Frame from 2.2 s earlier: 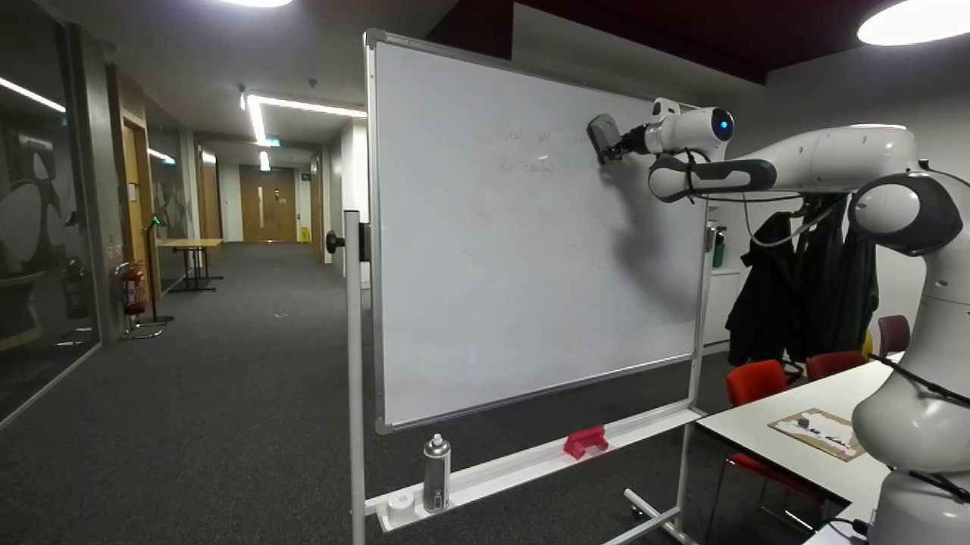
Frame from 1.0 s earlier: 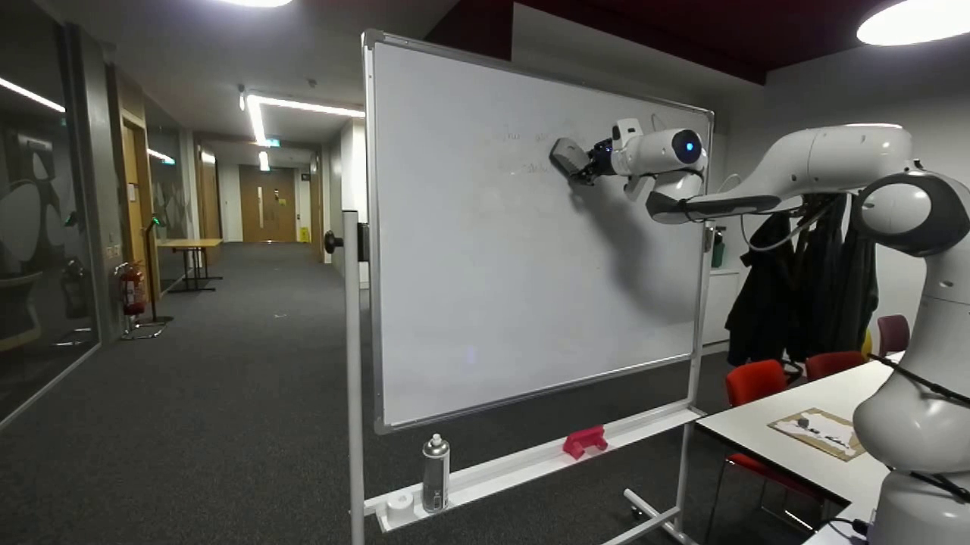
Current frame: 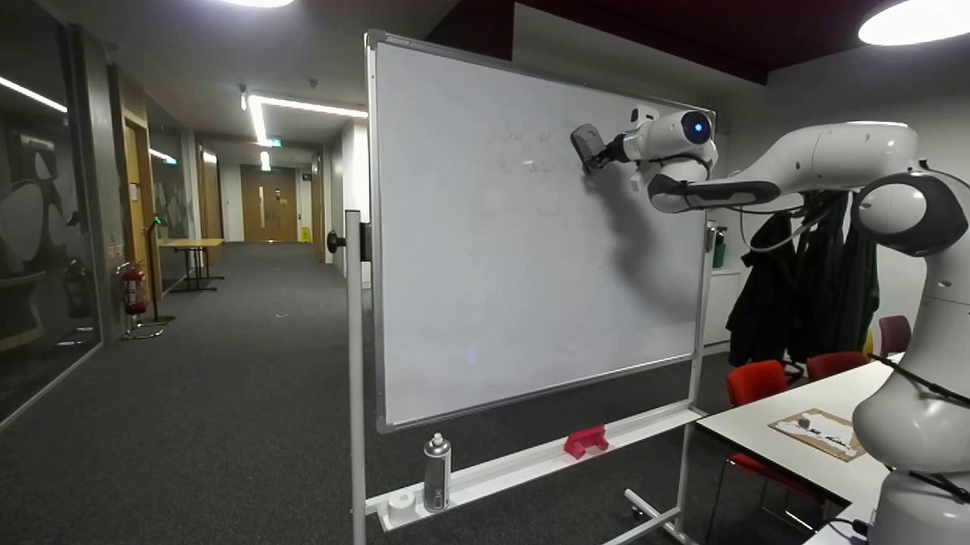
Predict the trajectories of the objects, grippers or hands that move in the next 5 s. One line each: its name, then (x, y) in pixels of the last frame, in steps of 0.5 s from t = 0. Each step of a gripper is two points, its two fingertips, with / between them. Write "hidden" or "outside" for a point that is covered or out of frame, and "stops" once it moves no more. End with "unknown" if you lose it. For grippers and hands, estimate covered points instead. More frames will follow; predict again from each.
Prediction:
grey whiteboard eraser: (590, 147) (583, 151) (576, 156) (570, 160) (579, 145) (588, 131) (583, 136) (557, 166) (534, 189) (530, 176) (551, 156)
gripper: (600, 151)/(587, 162) (613, 147)/(599, 157) (596, 153)/(584, 164) (580, 162)/(569, 176) (581, 159)/(570, 171) (599, 134)/(586, 144) (597, 137)/(583, 147) (568, 165)/(558, 179) (542, 192)/(535, 209) (540, 174)/(533, 191) (563, 155)/(553, 170)

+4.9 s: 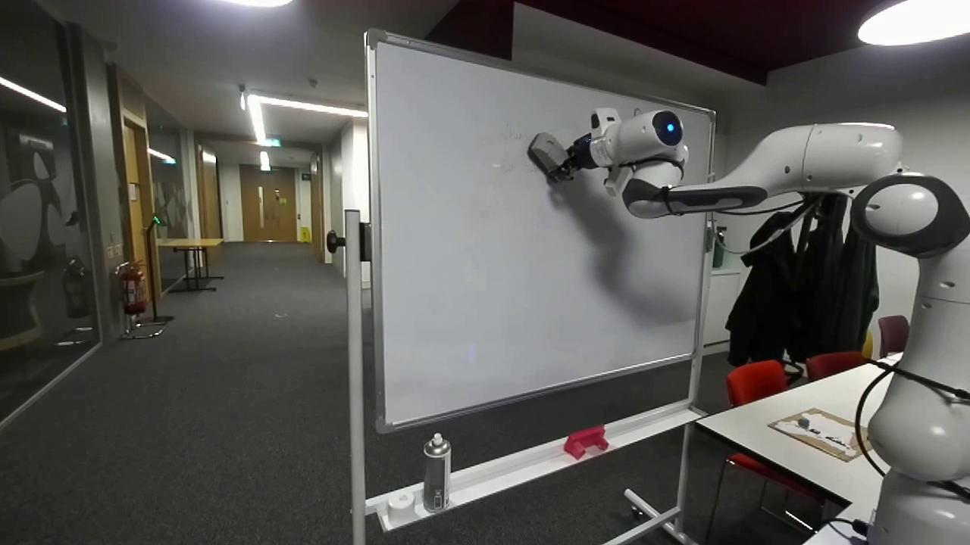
grey whiteboard eraser: (550, 156) (553, 153) (551, 165) (549, 179) (555, 159) (563, 131) (560, 149) (555, 170) (551, 181) (547, 159) (549, 140)
gripper: (560, 156)/(551, 172) (565, 153)/(555, 168) (560, 165)/(552, 181) (558, 178)/(551, 195) (559, 172)/(551, 190) (575, 132)/(563, 147) (574, 141)/(563, 156) (564, 171)/(557, 189) (562, 181)/(556, 199) (557, 155)/(550, 173) (559, 141)/(550, 159)

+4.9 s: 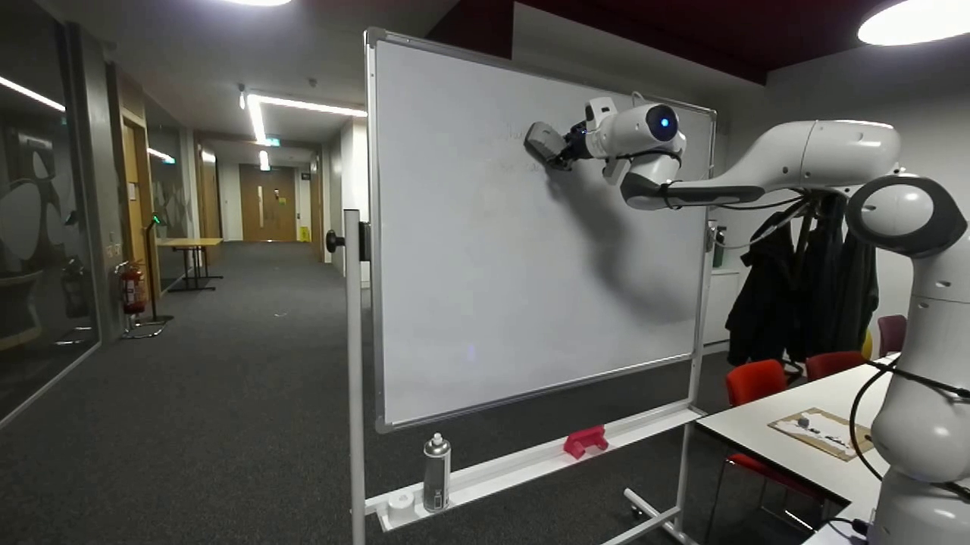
grey whiteboard eraser: (547, 144) (553, 130) (552, 130) (546, 150) (543, 165) (547, 158) (562, 139) (559, 148) (555, 167) (551, 186) (539, 192)
gripper: (558, 143)/(550, 160) (565, 130)/(555, 146) (566, 125)/(555, 141) (557, 148)/(548, 165) (555, 164)/(547, 181) (559, 157)/(551, 174) (576, 137)/(566, 152) (573, 143)/(563, 158) (567, 168)/(559, 184) (565, 182)/(558, 199) (549, 190)/(543, 207)

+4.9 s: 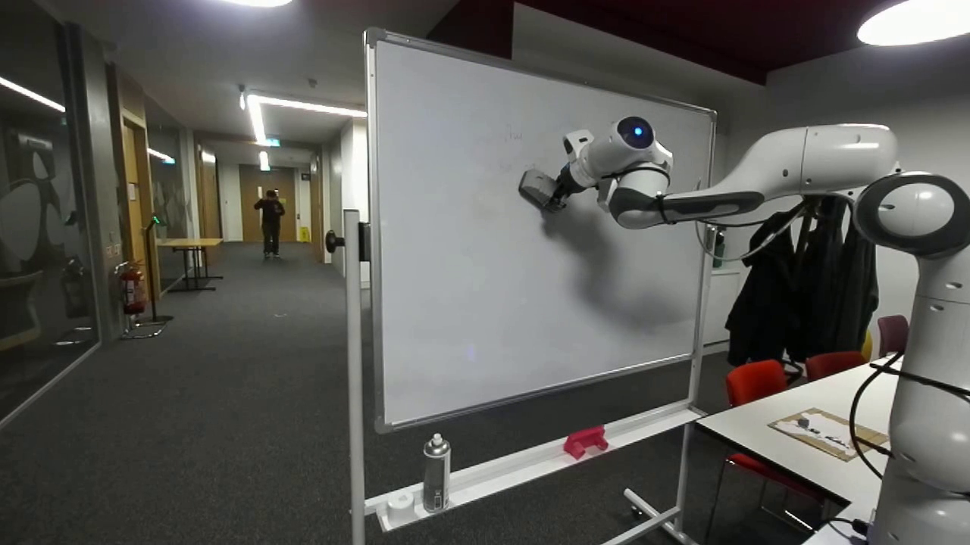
grey whiteboard eraser: (541, 191) (529, 197) (529, 197) (526, 187) (522, 173) (520, 166) (524, 148) (523, 144) (512, 154) (499, 165) (487, 171)
gripper: (553, 187)/(547, 204) (539, 194)/(534, 212) (539, 195)/(533, 213) (537, 183)/(531, 202) (535, 168)/(529, 187) (534, 164)/(528, 183) (540, 140)/(532, 158) (538, 137)/(530, 156) (526, 150)/(520, 170) (504, 165)/(500, 186) (501, 165)/(496, 186)

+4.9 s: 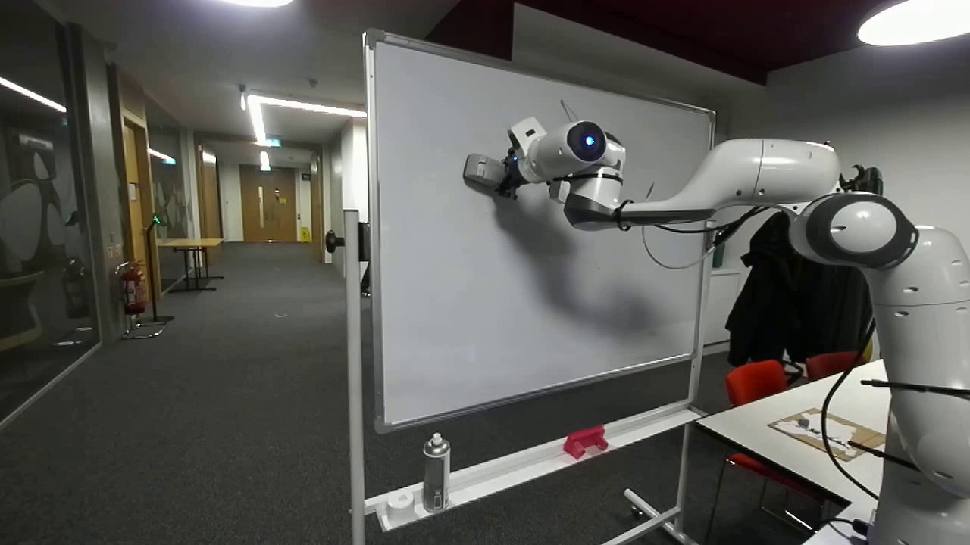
grey whiteboard eraser: (487, 174) (493, 150) (499, 126) (502, 120) (499, 130) (495, 141) (492, 156) (498, 145) (509, 129) (504, 138) (491, 160)
gripper: (501, 167)/(496, 187) (508, 139)/(502, 160) (514, 121)/(506, 141) (522, 106)/(513, 126) (515, 123)/(507, 143) (510, 136)/(503, 157) (507, 150)/(501, 171) (513, 141)/(505, 160) (525, 128)/(516, 146) (519, 135)/(510, 154) (503, 161)/(497, 180)

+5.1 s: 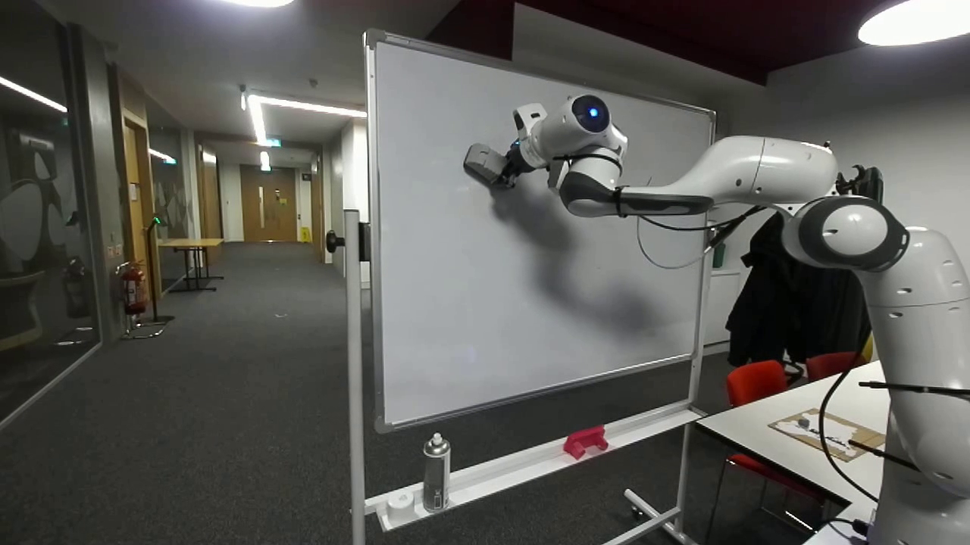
grey whiteboard eraser: (488, 165) (499, 148) (510, 133) (508, 132) (499, 145) (493, 157) (494, 155) (496, 145) (496, 138) (494, 140) (490, 152)
gripper: (502, 163)/(495, 182) (512, 150)/(503, 166) (529, 131)/(518, 146) (523, 132)/(512, 148) (513, 150)/(504, 166) (510, 158)/(502, 175) (510, 155)/(503, 172) (514, 145)/(505, 162) (515, 136)/(505, 153) (512, 140)/(503, 157) (508, 152)/(500, 170)

